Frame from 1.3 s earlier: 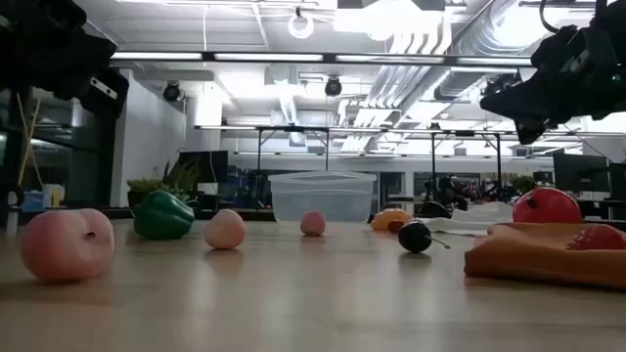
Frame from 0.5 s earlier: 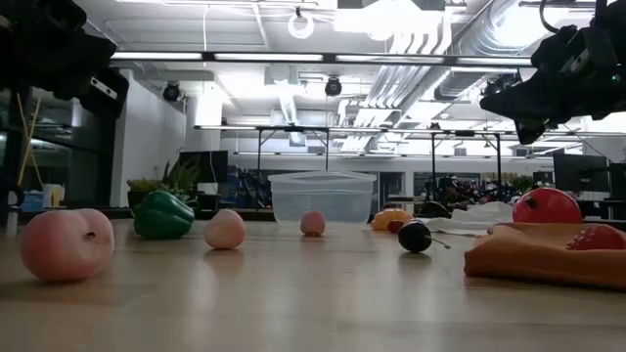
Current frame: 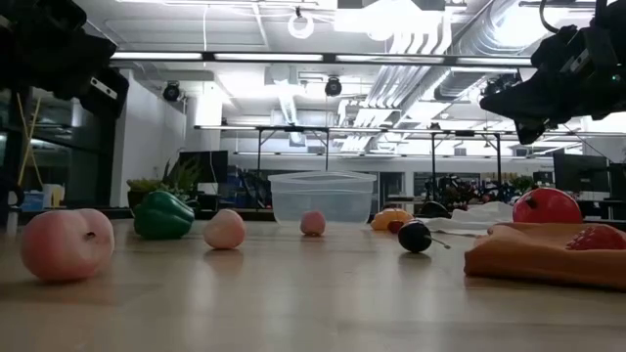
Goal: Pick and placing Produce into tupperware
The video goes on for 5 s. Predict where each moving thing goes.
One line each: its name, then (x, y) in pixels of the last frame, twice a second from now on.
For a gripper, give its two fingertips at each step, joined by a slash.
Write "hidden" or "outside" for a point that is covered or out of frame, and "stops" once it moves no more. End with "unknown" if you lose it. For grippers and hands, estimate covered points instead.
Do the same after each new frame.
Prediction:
robot's left gripper: (111, 49)/(111, 49) (111, 49)/(111, 49) (111, 49)/(111, 49) (111, 49)/(111, 49) (111, 49)/(111, 49) (119, 45)/(119, 45) (147, 63)/(147, 62) (149, 64)/(149, 64) (140, 16)/(140, 16) outside outside
robot's right gripper: (480, 108)/(480, 108) (480, 108)/(480, 108) (480, 108)/(480, 108) (480, 108)/(480, 108) (480, 108)/(480, 108) (479, 107)/(479, 107) (476, 98)/(476, 98) (473, 83)/(473, 83) (462, 45)/(462, 45) (428, 49)/(428, 49) (457, 15)/(457, 15)

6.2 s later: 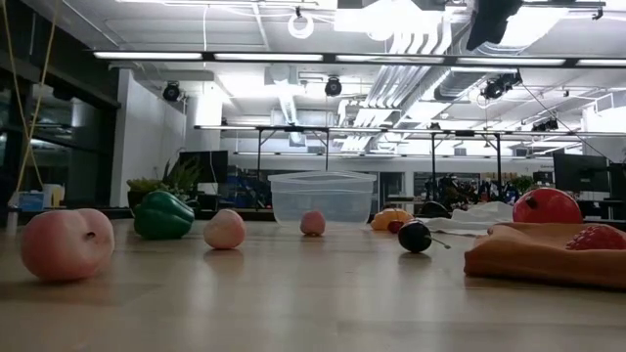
robot's left gripper: outside (209, 30)/(209, 30) (200, 73)/(200, 73) (189, 70)/(189, 70) stops
robot's right gripper: (467, 52)/(467, 52) (450, 66)/(450, 66) (461, 114)/(461, 114) (456, 139)/(454, 147) (445, 148)/(440, 157) (439, 153)/(442, 162) (433, 148)/(434, 157) (424, 186)/(416, 186) (408, 197)/(400, 197) (414, 212)/(401, 209) (410, 214)/(398, 211)

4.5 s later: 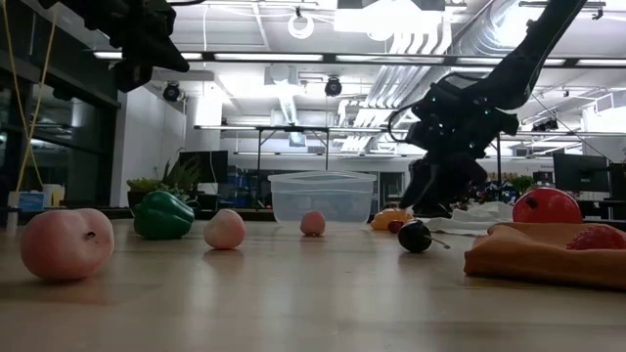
robot's right gripper: (414, 212)/(401, 209) (410, 214)/(398, 211) (406, 223)/(394, 219) (400, 219)/(390, 215) (400, 218)/(389, 214) (399, 225)/(389, 220) (400, 226)/(390, 223) stops

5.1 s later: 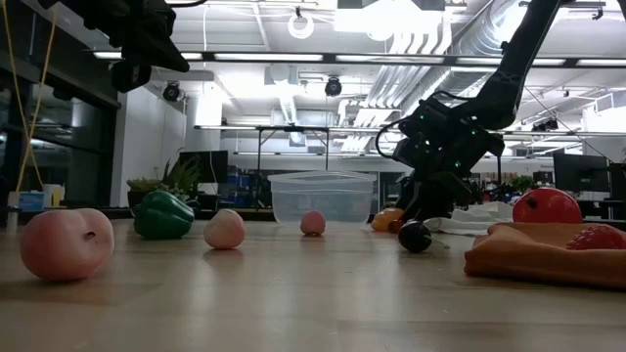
orange toy fruit: (392, 220) (390, 209) (405, 198) (416, 185) (412, 146) (396, 108) (380, 82) (363, 56) (344, 54) (324, 75) (310, 105)
robot's right gripper: (396, 229)/(388, 227) (393, 217)/(386, 215) (411, 206)/(402, 206) (421, 192)/(412, 193) (416, 152)/(410, 156) (392, 101)/(389, 108) (378, 53)/(377, 62) (363, 43)/(363, 53) (341, 51)/(340, 60) (320, 74)/(320, 83) (306, 103)/(310, 113)

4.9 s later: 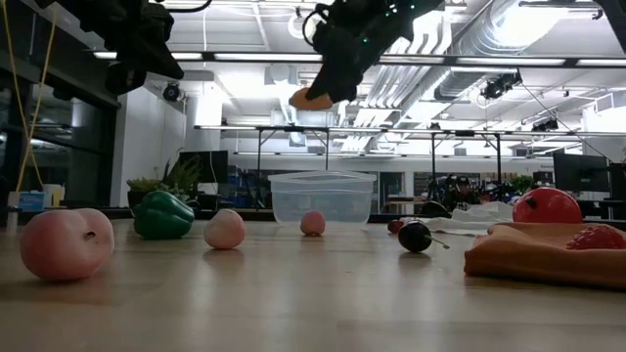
orange toy fruit: (310, 100) (310, 125) (308, 151) (312, 163) (316, 173) (312, 180) (312, 187) stops
robot's right gripper: (308, 100)/(311, 110) (303, 129)/(310, 137) (299, 152)/(310, 160) (304, 164)/(316, 171) (307, 170)/(319, 177) (303, 185)/(315, 190) stops

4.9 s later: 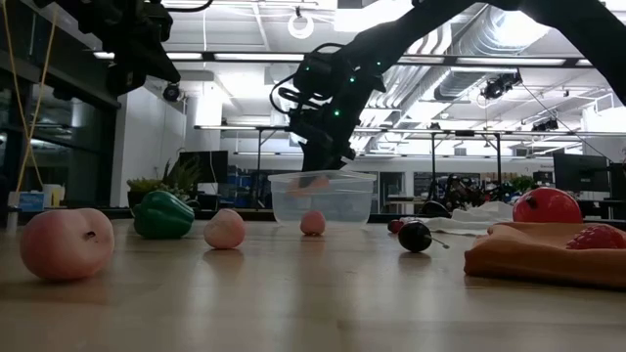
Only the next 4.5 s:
orange toy fruit: (308, 186) (313, 202) (317, 213) stops
robot's left gripper: (178, 81)/(178, 81) (178, 81)/(178, 81) (178, 81)/(178, 81) (178, 81)/(178, 81) (178, 80)/(178, 80) (178, 80)/(178, 80) (178, 80)/(178, 80) (178, 80)/(178, 80) (179, 79)/(179, 79) (189, 70)/(189, 70)
robot's right gripper: (303, 188)/(312, 189) (304, 188)/(314, 190) (303, 188)/(315, 190) (303, 187)/(315, 190) (295, 156)/(305, 160) (319, 135)/(322, 140) (337, 100)/(339, 107) (352, 62)/(353, 72) (400, 59)/(401, 71) (451, 62)/(450, 80)

